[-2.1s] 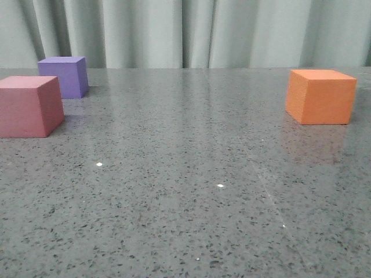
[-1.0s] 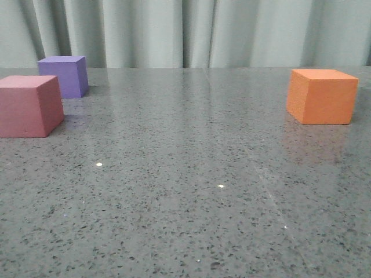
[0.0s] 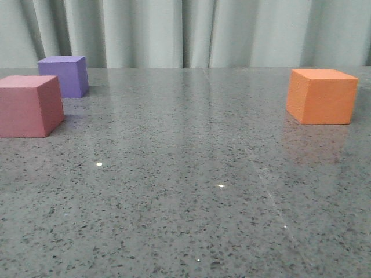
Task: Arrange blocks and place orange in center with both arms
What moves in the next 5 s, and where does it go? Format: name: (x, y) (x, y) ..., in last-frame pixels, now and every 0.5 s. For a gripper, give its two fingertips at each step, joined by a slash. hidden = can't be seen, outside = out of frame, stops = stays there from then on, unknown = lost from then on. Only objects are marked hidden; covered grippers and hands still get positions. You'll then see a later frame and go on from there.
orange block: (322, 96) (322, 96) (322, 96) (322, 96) (322, 96) (322, 96) (322, 96) (321, 96) (309, 89) (257, 54) (189, 60)
robot's right gripper: outside outside outside outside (300, 43)/(345, 47) (305, 55)/(351, 57) (293, 84)/(336, 87) (293, 97)/(330, 99) (293, 96)/(330, 99) (252, 43)/(287, 47) (156, 62)/(190, 67)

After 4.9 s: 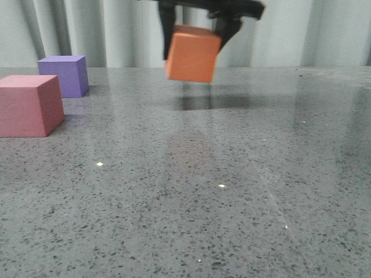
orange block: (193, 54) (170, 86) (163, 89) stops
robot's right gripper: (170, 53)/(203, 59) (151, 84)/(184, 89) (143, 83)/(182, 91) (142, 39)/(183, 51) outside outside outside outside outside outside outside

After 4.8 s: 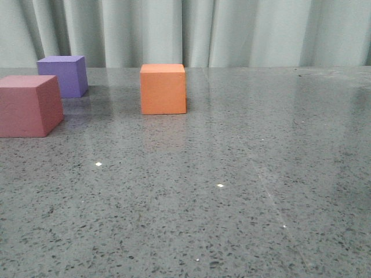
orange block: (163, 89) (163, 89) (163, 89) (163, 89) (163, 53) (149, 20) (83, 1) (38, 9) (30, 35) (36, 59) (40, 74)
robot's left gripper: outside (161, 16)/(169, 27) (165, 52)/(173, 64) (165, 74)/(171, 85) (166, 76)/(170, 83) outside outside outside (15, 39)/(45, 35) (28, 54)/(56, 50) (32, 70)/(60, 66)

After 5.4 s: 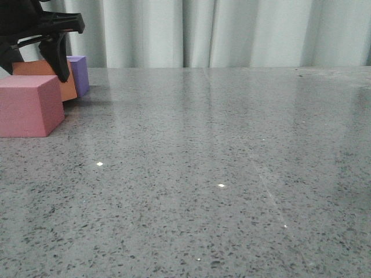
robot's left gripper: (35, 80)/(62, 76) (29, 86)/(70, 79) (18, 35)/(62, 27) outside outside outside outside outside outside outside outside

